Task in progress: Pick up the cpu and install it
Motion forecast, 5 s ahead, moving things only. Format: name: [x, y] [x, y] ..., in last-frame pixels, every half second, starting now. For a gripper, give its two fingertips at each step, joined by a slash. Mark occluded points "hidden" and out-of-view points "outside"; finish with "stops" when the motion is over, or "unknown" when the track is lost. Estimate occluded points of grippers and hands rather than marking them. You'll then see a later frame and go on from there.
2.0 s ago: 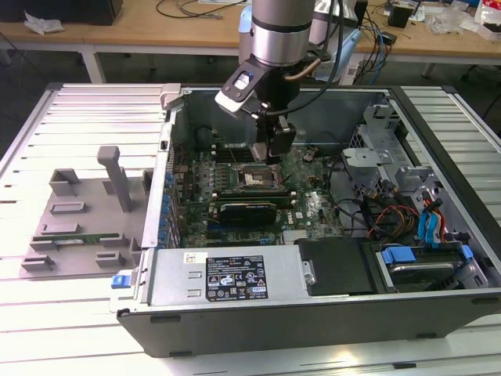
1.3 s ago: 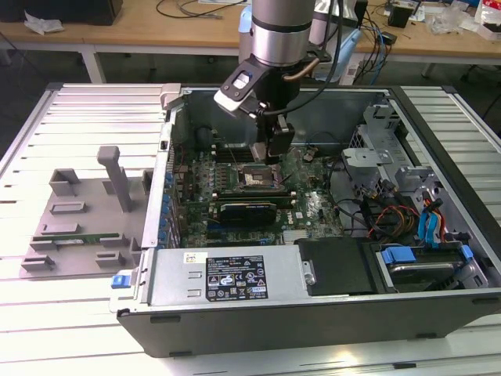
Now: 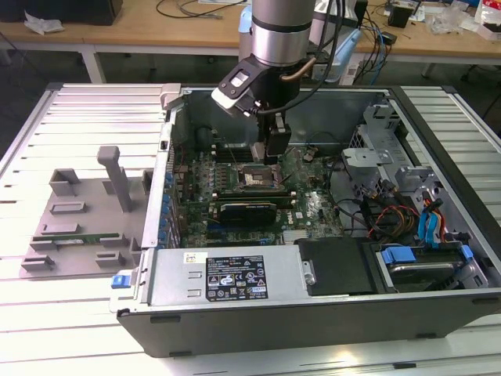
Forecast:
silver square CPU: [265, 152] [265, 152] [264, 153] [264, 154] [264, 155] [264, 157] [264, 159] [264, 162] [264, 163] [263, 165] [262, 168]
gripper: [269, 164]/[264, 147] [269, 164]/[264, 147] [268, 164]/[263, 147] [268, 165]/[263, 148] [267, 168]/[263, 151] [267, 169]/[262, 153] [267, 172]/[262, 155] [266, 173]/[262, 157] [266, 175]/[262, 158] [264, 177]/[260, 161] [263, 180]/[259, 164]

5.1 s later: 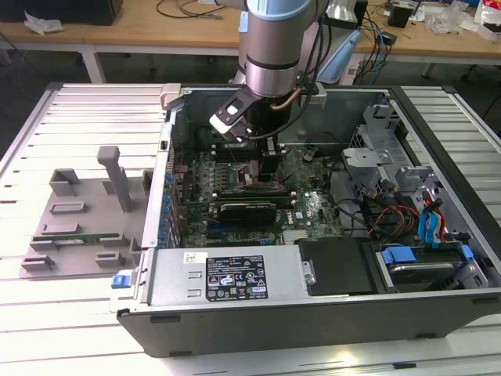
gripper: [263, 180]/[259, 164] [261, 181]/[259, 165] [259, 186]/[257, 170] [259, 187]/[257, 171] [259, 188]/[257, 169] [259, 187]/[256, 169] [259, 185]/[257, 167] [260, 180]/[257, 162] [259, 175]/[258, 169] [259, 176]/[259, 175] [258, 178]/[258, 178]

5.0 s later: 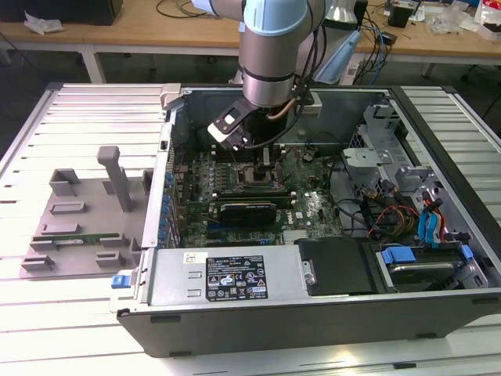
gripper: [258, 178]/[258, 178] [259, 178]/[259, 178] [260, 172]/[260, 172] [262, 161]/[262, 161] [263, 153]/[263, 153] [263, 152]/[263, 152] [265, 152]/[265, 152] [279, 152]/[279, 152] [289, 152]/[289, 152] [299, 153]/[299, 152] [304, 153]/[304, 153]

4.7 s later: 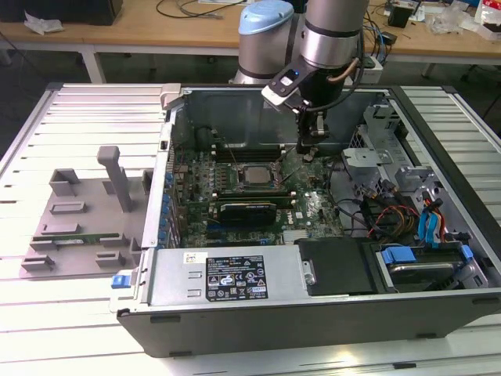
metal CPU socket load plate: [289, 164] [289, 164] [289, 164] [287, 163] [283, 163] [280, 162] [276, 163] [271, 166] [266, 169] [261, 171] [259, 173]
gripper: [302, 153]/[302, 153] [306, 153]/[306, 152] [305, 156]/[305, 156] [303, 159]/[303, 159] [300, 159]/[300, 159] [294, 159]/[294, 159] [287, 159]/[287, 159] [280, 160]/[280, 160] [267, 166]/[267, 165] [254, 170]/[254, 170] [249, 172]/[249, 172]

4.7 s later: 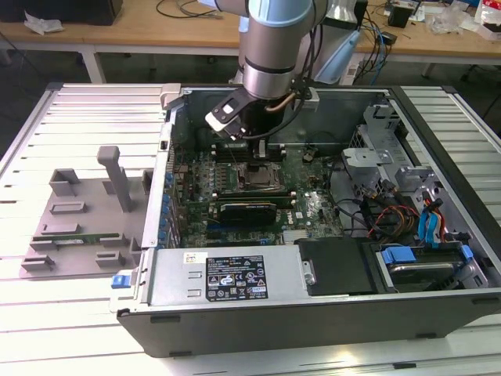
gripper: [252, 171]/[252, 171] [247, 173]/[247, 172] [245, 175]/[245, 174] [247, 175]/[247, 175] [255, 174]/[255, 174] [259, 172]/[259, 172] [260, 168]/[260, 168] [261, 160]/[261, 160] [262, 154]/[262, 153] stops

